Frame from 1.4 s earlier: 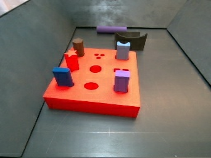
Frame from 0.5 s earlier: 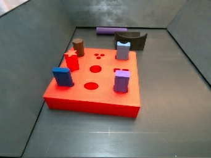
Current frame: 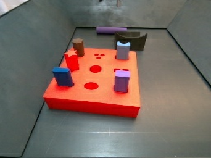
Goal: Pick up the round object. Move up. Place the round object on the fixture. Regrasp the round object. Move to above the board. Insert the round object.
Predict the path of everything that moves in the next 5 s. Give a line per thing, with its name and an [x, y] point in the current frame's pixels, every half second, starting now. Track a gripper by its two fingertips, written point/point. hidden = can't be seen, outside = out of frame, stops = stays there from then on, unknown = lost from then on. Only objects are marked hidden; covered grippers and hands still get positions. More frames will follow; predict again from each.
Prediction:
purple cylinder: [112, 30] [112, 30] [112, 30] [112, 30] [112, 30] [112, 30] [112, 30] [111, 30] [111, 30] [111, 24] [111, 18]
gripper: [118, 6]/[102, 2] [123, 19]/[110, 13] [120, 20]/[109, 15] [118, 23]/[110, 17] [114, 28]/[110, 22] [106, 36]/[106, 29] [101, 38]/[102, 31] [101, 35]/[101, 32] [101, 35]/[101, 32] [101, 31]/[101, 28] [101, 24]/[101, 22]

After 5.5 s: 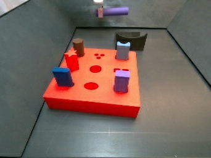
purple cylinder: [112, 12] [112, 4] hidden hidden [122, 0] [129, 0] [131, 3] [132, 6] [132, 8] [131, 10] [131, 13]
gripper: [101, 17]/[102, 14] [101, 7]/[102, 5] outside outside [129, 3]/[122, 2] [137, 4]/[127, 4] [142, 6]/[131, 8] [142, 6]/[131, 8] [142, 6]/[131, 7] [142, 6]/[131, 6] [140, 9]/[129, 8]

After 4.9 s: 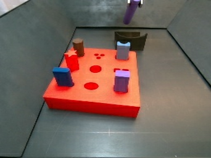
purple cylinder: [131, 11] [130, 22] [130, 31] [130, 32] [130, 33] stops
gripper: [141, 7]/[130, 6] [139, 22]/[128, 22] [138, 33]/[128, 32] [142, 33]/[123, 32] [147, 21]/[124, 20] [150, 3]/[125, 2] outside outside outside outside outside

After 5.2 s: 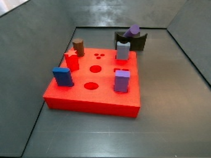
purple cylinder: [130, 34] [130, 34] [130, 34] [130, 34] [131, 32] [135, 20] [137, 7] [133, 0] hidden hidden [107, 0]
gripper: outside outside [149, 3]/[125, 2] [146, 22]/[124, 23] [140, 34]/[128, 35] [142, 22]/[132, 23] [146, 4]/[135, 4] outside outside outside outside

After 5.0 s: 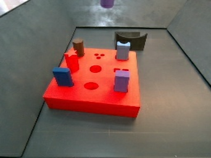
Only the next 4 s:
purple cylinder: [107, 0] [105, 1] [108, 7] [104, 18] [96, 34] [95, 41] [95, 46] [100, 55] [101, 61]
red board with pegs: [95, 81] [95, 81] [95, 81] [95, 81] [95, 81] [95, 81] [96, 81] [99, 82] [101, 82]
gripper: outside outside outside outside [105, 26]/[89, 25] [103, 33]/[88, 32] [103, 35]/[88, 34] [107, 48]/[93, 47] [110, 54]/[97, 52]

